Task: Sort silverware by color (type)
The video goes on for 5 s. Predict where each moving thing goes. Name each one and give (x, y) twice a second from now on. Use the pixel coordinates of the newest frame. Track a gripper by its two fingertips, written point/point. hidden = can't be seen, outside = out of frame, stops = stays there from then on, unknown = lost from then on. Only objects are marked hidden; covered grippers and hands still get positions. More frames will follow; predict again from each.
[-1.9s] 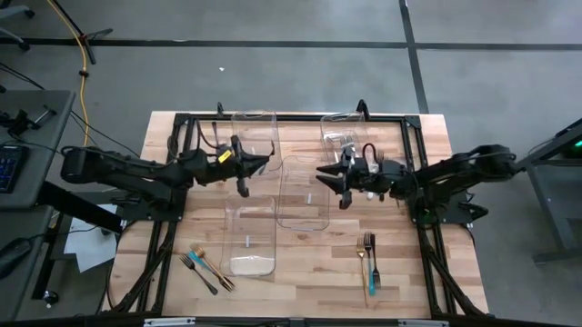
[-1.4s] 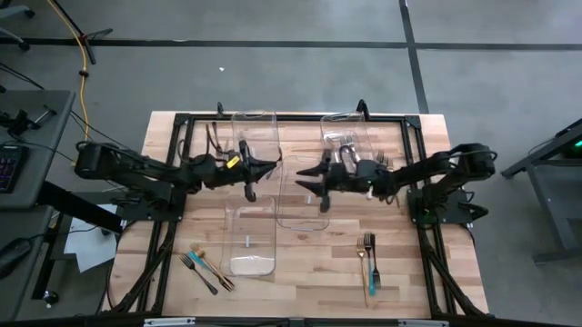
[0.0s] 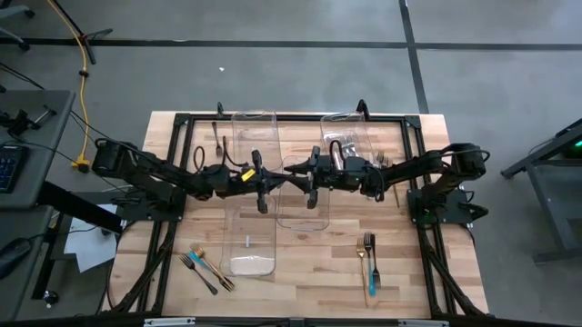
teal-handled fork: (291, 175) (298, 175) (306, 175) (313, 174) (308, 187) (304, 202) (303, 207) stops
robot's left gripper: (289, 177)/(289, 177) (288, 174)/(289, 176) (268, 164)/(270, 171) (253, 159)/(255, 166) (253, 159)/(255, 166) (254, 160)/(255, 167) (254, 160)/(255, 167) (255, 163)/(257, 170) (257, 166)/(258, 173) (251, 171)/(252, 178) (249, 171)/(250, 178)
robot's right gripper: (284, 175)/(285, 169) (284, 173)/(284, 173) (302, 167)/(303, 167) (310, 173)/(310, 172) (300, 186)/(300, 186) (297, 198)/(297, 198) (297, 201)/(299, 199) (302, 194)/(305, 188) (314, 194)/(317, 187) (338, 188)/(341, 182) (342, 186)/(346, 180)

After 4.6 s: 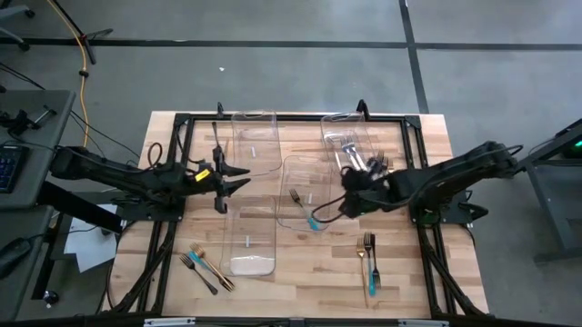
black fork: (375, 261) (375, 261) (375, 261) (375, 261) (375, 261) (375, 261) (375, 261) (376, 263) (378, 259) (375, 244) (357, 224)
robot's right gripper: (344, 184)/(348, 178) (339, 188)/(343, 182) (355, 201)/(358, 195) (365, 246)/(369, 243) (374, 249)/(380, 244) (373, 254)/(379, 250) (375, 258)/(381, 255) (374, 257)/(380, 254) (379, 252)/(380, 252) (392, 237)/(392, 237) (358, 223)/(358, 223)

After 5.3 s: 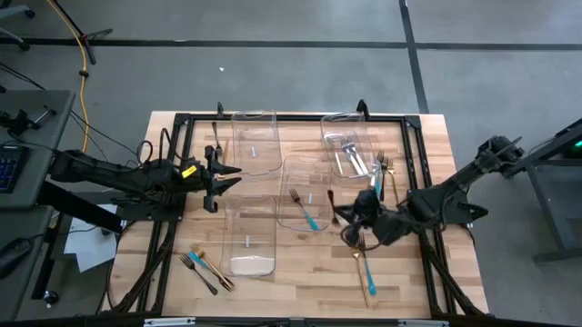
black fork: (333, 208) (302, 178) (282, 175) (280, 179) (277, 178) (263, 171) (249, 164) (245, 156) (246, 148) (247, 139) (251, 137)
robot's left gripper: (242, 171)/(242, 178) (248, 174)/(248, 182) (258, 177)/(258, 185) (276, 176)/(277, 190) (284, 179)/(284, 191) (281, 179)/(281, 179) (251, 163)/(251, 163) (250, 165)/(250, 165) (254, 155)/(254, 155) (254, 156)/(254, 156) (251, 135)/(251, 135)
robot's right gripper: (333, 207)/(333, 207) (302, 179)/(302, 179) (281, 177)/(281, 177) (281, 181)/(281, 181) (281, 181)/(281, 181) (282, 180)/(282, 179) (305, 180)/(308, 169) (320, 187)/(322, 178) (319, 173)/(321, 163) stops

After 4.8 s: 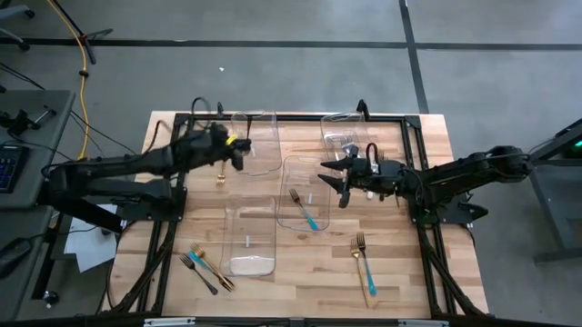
black fork: (248, 134) (254, 142) (257, 148) (260, 153) stops
robot's left gripper: (250, 142)/(250, 142) (254, 142)/(254, 142) (254, 150)/(254, 150) (254, 150)/(255, 151) (256, 135)/(257, 136) (254, 144)/(254, 145) (249, 164)/(249, 165) (249, 164)/(249, 166) (249, 164)/(249, 166) (230, 127)/(236, 130) (208, 129)/(218, 131)

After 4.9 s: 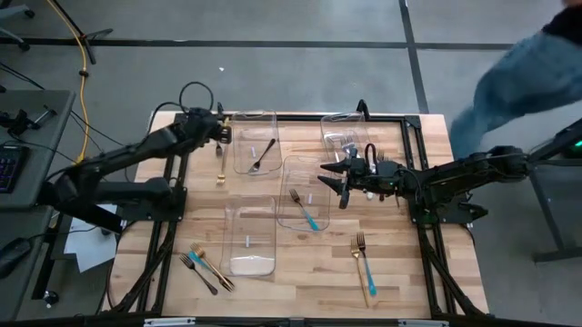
black fork: (264, 156) (255, 156) (246, 156) (240, 155) (240, 155) (243, 156) stops
robot's left gripper: (209, 125)/(219, 126) (209, 140)/(218, 141) (207, 145)/(216, 146) (204, 135)/(212, 136) (196, 138)/(197, 138) (200, 140)/(200, 140) (212, 142)/(212, 142) (223, 143)/(223, 143) (221, 138)/(221, 138) (216, 139)/(216, 139) (216, 147)/(216, 147)

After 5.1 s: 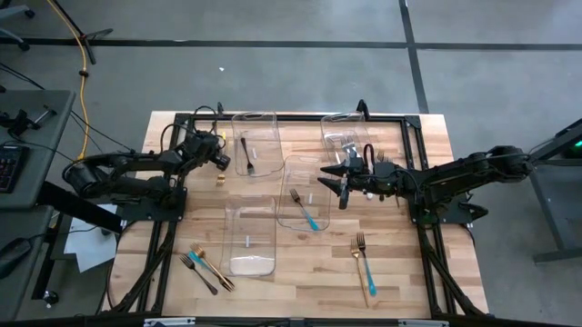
black fork: (216, 140) (216, 140) (212, 143) (210, 153) hidden hidden (216, 183) (215, 184) (215, 184) hidden hidden
gold fork: (223, 163) (223, 163) (223, 163) (223, 166) (225, 173) (225, 181) stops
robot's left gripper: (217, 147)/(217, 147) (218, 155)/(218, 155) (214, 162)/(214, 162) (212, 175)/(212, 175) (215, 190)/(215, 190) (219, 191)/(219, 191) (217, 171)/(218, 171) (209, 175)/(214, 176) (210, 181)/(216, 181) (208, 179)/(214, 179) (207, 176)/(207, 176)

